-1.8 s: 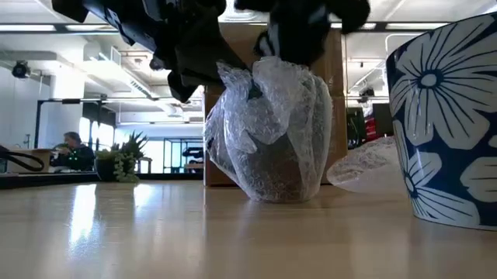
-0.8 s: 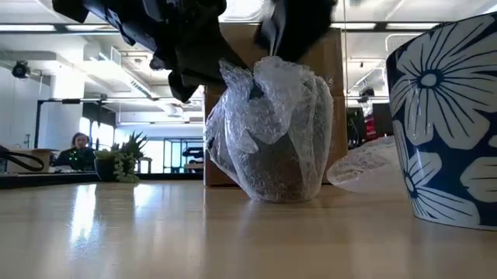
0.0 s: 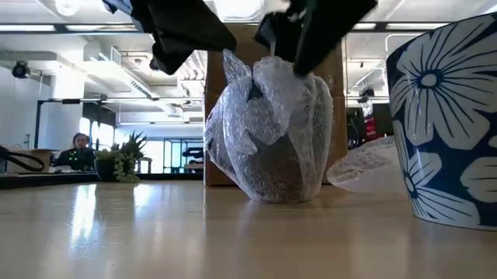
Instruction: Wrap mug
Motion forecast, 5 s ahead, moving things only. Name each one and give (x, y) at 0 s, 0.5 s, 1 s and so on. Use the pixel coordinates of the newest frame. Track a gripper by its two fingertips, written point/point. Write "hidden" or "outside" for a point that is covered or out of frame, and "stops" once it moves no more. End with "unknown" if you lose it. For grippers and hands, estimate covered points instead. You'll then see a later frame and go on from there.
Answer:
bubble-wrapped dark mug: (271, 133) (271, 135) (287, 28) hidden hidden hidden hidden hidden hidden hidden hidden
left gripper: (235, 43)/(228, 50) (235, 44)/(228, 51) (220, 27)/(214, 34) (218, 32)/(212, 40) (219, 47)/(213, 55) stops
right gripper: (300, 75)/(272, 59) (298, 128)/(273, 97) (310, 23)/(284, 16) outside (289, 58)/(276, 50) (287, 109)/(274, 99) (286, 113)/(271, 102) (297, 61)/(280, 54) (338, 97)/(322, 90) (379, 133)/(365, 127) (380, 134)/(368, 122)

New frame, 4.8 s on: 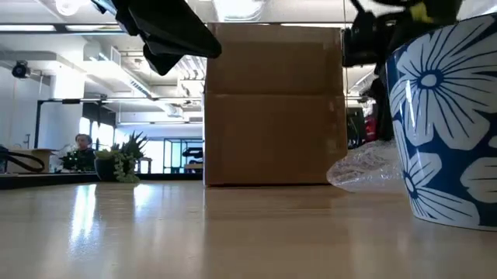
bubble wrap sheet: (384, 167) (378, 166) (373, 166) (373, 166) (373, 166) (365, 145) (351, 109) (338, 74) (304, 66) (287, 81) (257, 102)
left gripper: (221, 50)/(215, 57) (221, 50)/(215, 57) (221, 50)/(215, 57) (221, 50)/(215, 57) (221, 50)/(215, 57) (224, 41)/(218, 49) (228, 28)/(222, 36) (231, 14)/(226, 23) (200, 88)/(211, 68) (251, 14)/(239, 17) outside
right gripper: (404, 155)/(390, 149) (343, 103)/(335, 82) (318, 72)/(306, 39) (409, 67)/(388, 46) (450, 104)/(435, 97) outside outside outside outside outside (315, 51)/(309, 46)

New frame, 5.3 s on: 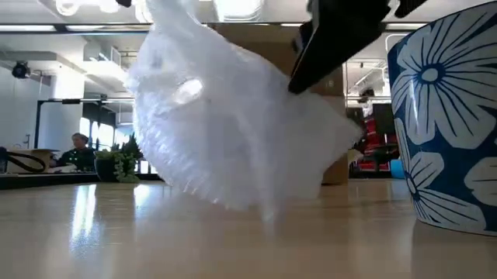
bubble wrap sheet: (231, 120) (132, 159) (131, 162) (151, 177) (180, 189) (189, 185) (199, 178) (214, 164) (225, 159) (229, 188) (226, 197)
left gripper: (169, 2)/(162, 2) (58, 19)/(47, 19) (44, 43)/(31, 46) (19, 151)/(8, 155) outside outside outside (62, 207)/(39, 210) (39, 126)/(28, 132) (61, 114)/(49, 119) (98, 176)/(83, 177)
right gripper: (297, 94)/(289, 88) (254, 68)/(246, 60) (269, 132)/(256, 125) (324, 162)/(304, 156) (367, 177)/(354, 172) (347, 151)/(335, 147) (324, 149)/(316, 146) (316, 114)/(311, 112) (324, 89)/(319, 87) (357, 130)/(346, 128) (415, 153)/(401, 150)

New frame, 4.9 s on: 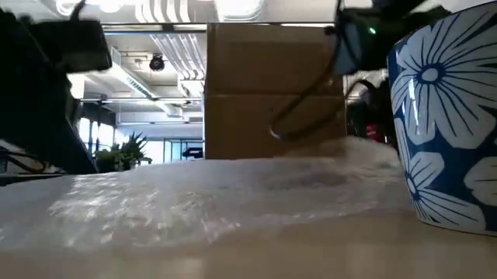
blue floral mug: (462, 122) (462, 122) (462, 122) (464, 122) (463, 122) (459, 121) (458, 120) (456, 121) (452, 118) (448, 93) (403, 93)
left gripper: (99, 177)/(84, 177) (91, 174)/(81, 176) (91, 166)/(81, 169) (93, 164)/(84, 167) (95, 161)/(87, 165) (97, 158)/(89, 163) stops
right gripper: (412, 163)/(400, 159) (431, 116)/(404, 112) (438, 78)/(393, 81) (439, 87)/(394, 102) (433, 92)/(383, 109) (422, 93)/(365, 105) (419, 101)/(362, 115) (419, 84)/(348, 98) (410, 94)/(364, 104) (404, 74)/(382, 80) (375, 65)/(358, 67)

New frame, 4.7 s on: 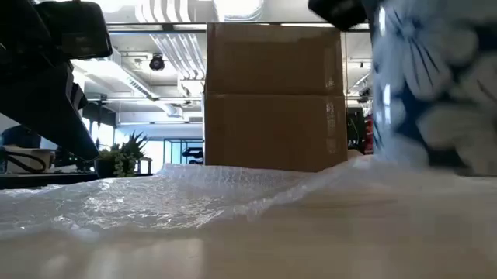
blue floral mug: (446, 78) (374, 103) (302, 128) (260, 144) (260, 144) (277, 143) (322, 142) (362, 140) (362, 140) (331, 141) (301, 141)
bubble wrap sheet: (229, 195) (231, 195) (232, 196) (233, 197) (234, 197) (251, 196) (278, 195) (295, 198) (295, 199) (281, 200) (267, 201)
left gripper: (99, 156)/(90, 160) (98, 156)/(90, 160) (98, 156)/(89, 160) (98, 156)/(89, 160) (97, 156)/(89, 160) (80, 149)/(71, 152) (133, 126)/(126, 133) (144, 153)/(137, 158) (157, 193)/(140, 195) (142, 177)/(127, 180) (127, 161)/(114, 165)
right gripper: (404, 54)/(384, 58) (357, 72)/(341, 73) (309, 90)/(297, 87) (321, 122)/(307, 119) (421, 176)/(397, 175) (485, 182)/(476, 181) outside outside outside outside outside

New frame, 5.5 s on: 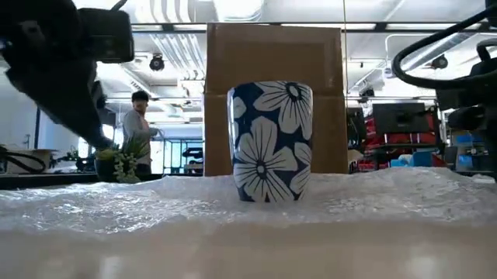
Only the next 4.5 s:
bubble wrap sheet: (252, 201) (255, 178) (253, 159) (240, 159) (237, 159) (237, 159) (235, 159) (235, 159) (235, 159) (228, 153)
left gripper: (112, 145)/(102, 150) (130, 135)/(122, 140) (157, 115)/(150, 121) (219, 57)/(211, 64) (246, 71)/(239, 78) (253, 81)/(245, 87) (253, 86)/(245, 92) (253, 86)/(245, 92) (253, 85)/(245, 90) (243, 11)/(235, 22)
right gripper: (495, 180)/(492, 175) (402, 107)/(397, 100) (320, 52)/(314, 44) (290, 70)/(283, 63) (285, 80)/(278, 73) (276, 76)/(269, 69) (326, 73)/(314, 70) (299, 69)/(290, 63) (293, 95)/(284, 90) (294, 101)/(284, 96)

